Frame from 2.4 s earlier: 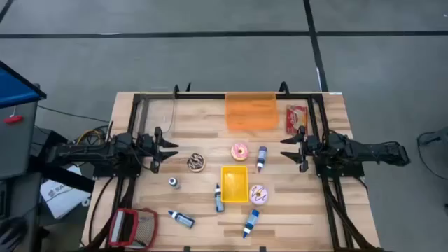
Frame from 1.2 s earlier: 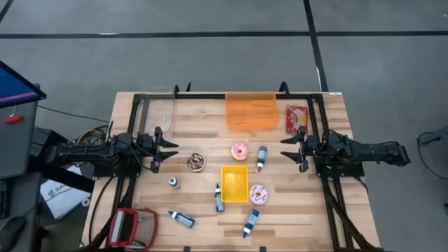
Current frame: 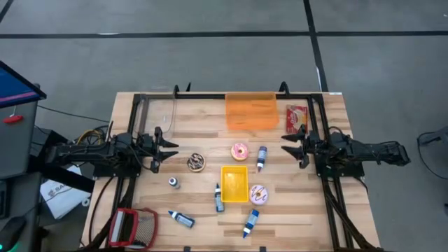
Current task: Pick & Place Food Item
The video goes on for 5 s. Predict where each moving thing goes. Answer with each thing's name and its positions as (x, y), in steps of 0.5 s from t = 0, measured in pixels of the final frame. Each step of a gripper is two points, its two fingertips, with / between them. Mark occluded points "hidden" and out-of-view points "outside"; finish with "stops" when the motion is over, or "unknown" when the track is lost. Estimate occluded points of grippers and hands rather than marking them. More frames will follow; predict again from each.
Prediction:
robot's left gripper: (179, 146)/(179, 152) (174, 140)/(173, 146) (164, 141)/(163, 147) (173, 137)/(172, 144) (165, 146)/(164, 154) (152, 155)/(151, 163) (151, 153)/(149, 162) (153, 151)/(151, 163) stops
robot's right gripper: (281, 147)/(281, 137) (283, 149)/(281, 140) (283, 156)/(281, 149) (295, 171)/(291, 163) (278, 162)/(280, 155) (265, 165)/(268, 159) (293, 159)/(298, 155) (292, 160)/(298, 151) (291, 150)/(296, 141) (289, 142)/(296, 135) (289, 138)/(296, 131)

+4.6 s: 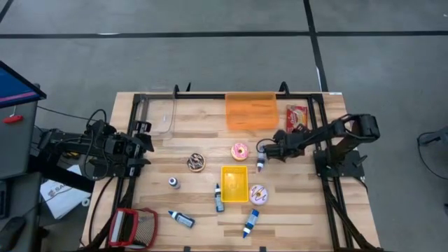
robot's left gripper: (155, 152)/(152, 163) (155, 152)/(152, 163) (153, 156)/(150, 167) (150, 160)/(147, 171) (150, 161)/(146, 172) (150, 161)/(146, 172) (150, 161)/(146, 172) (149, 165)/(144, 175) (149, 165)/(144, 176) (150, 166)/(145, 177) (149, 172)/(143, 182)
robot's right gripper: (288, 141)/(295, 133) (289, 139)/(297, 132) (292, 136)/(299, 129) (293, 133)/(299, 128) (293, 133)/(293, 133) (294, 136)/(294, 136) (294, 125)/(294, 125) (304, 109)/(304, 109) (303, 90)/(303, 90) (293, 86)/(293, 86) (295, 115)/(295, 115)

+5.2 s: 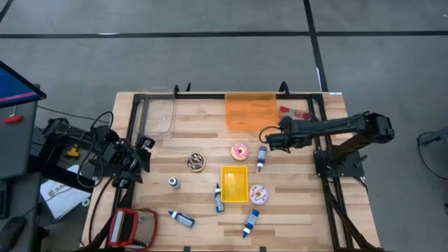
red snack packet: (294, 119) (294, 119) (294, 119) (294, 119) (294, 118) (293, 115) (292, 112) (292, 109) (291, 109) (290, 112) (290, 115)
robot's right gripper: (297, 128)/(300, 126) (299, 130)/(310, 125) (296, 129)/(307, 130) (299, 131)/(310, 128) (300, 132)/(308, 126) (300, 125)/(309, 119) (299, 121)/(305, 116) (297, 116)/(302, 112) (297, 114)/(299, 112) (297, 121)/(297, 121) (302, 120)/(302, 120)

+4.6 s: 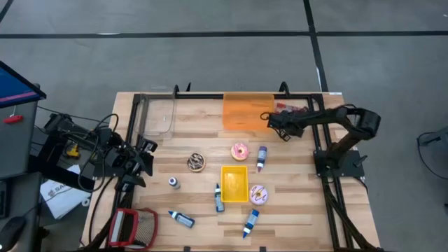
red snack packet: (290, 114) (290, 115) (290, 114) (290, 116) (292, 117) (293, 119) (295, 121) (293, 129) (291, 139) (288, 149) (285, 157)
robot's left gripper: (151, 177)/(145, 187) (150, 177)/(145, 187) (150, 177)/(145, 187) (150, 177)/(145, 187) (150, 177)/(144, 187) (149, 179)/(143, 190) (145, 181)/(139, 191) (146, 181)/(139, 191) (144, 183)/(138, 193) stops
robot's right gripper: (298, 121)/(298, 121) (300, 121)/(300, 121) (290, 122)/(296, 120) (289, 112)/(295, 112) (288, 114)/(291, 114) (293, 123)/(296, 122) (300, 119)/(303, 118) (298, 123)/(300, 123) (295, 133)/(295, 133) (292, 148)/(292, 148) (284, 171)/(284, 171)

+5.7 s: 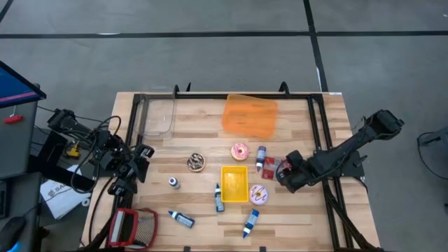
robot's left gripper: (142, 183)/(136, 193) (142, 183)/(136, 193) (146, 186)/(140, 196) (153, 189)/(146, 199) stops
robot's right gripper: (285, 172)/(293, 168) (287, 176)/(293, 168) (286, 176)/(291, 170) (287, 174)/(290, 170) (287, 170)/(287, 170) (289, 159)/(289, 159) (288, 160)/(288, 160) (281, 167)/(289, 160) (283, 167)/(289, 162) (283, 167)/(287, 164) (284, 163)/(284, 163)

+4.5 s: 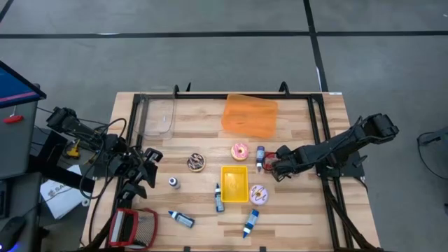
red snack packet: (281, 163) (281, 162) (281, 160) (281, 160) (282, 160) (282, 160) (282, 160) (281, 159) (280, 158) (278, 156) (276, 153)
robot's left gripper: (152, 189)/(145, 199) (152, 189)/(145, 199) (152, 189)/(145, 199) (152, 189)/(145, 199) (151, 190)/(144, 200) (145, 193)/(138, 203) (140, 196)/(133, 206) (137, 198)/(130, 208) stops
robot's right gripper: (283, 167)/(287, 164) (284, 163)/(284, 163) (286, 157)/(286, 157) (287, 148)/(287, 148) (289, 154)/(290, 153) (290, 169)/(300, 167) (291, 170)/(300, 169) (293, 170)/(302, 170) (293, 167)/(299, 166) (295, 166)/(295, 166) (289, 162)/(289, 162)

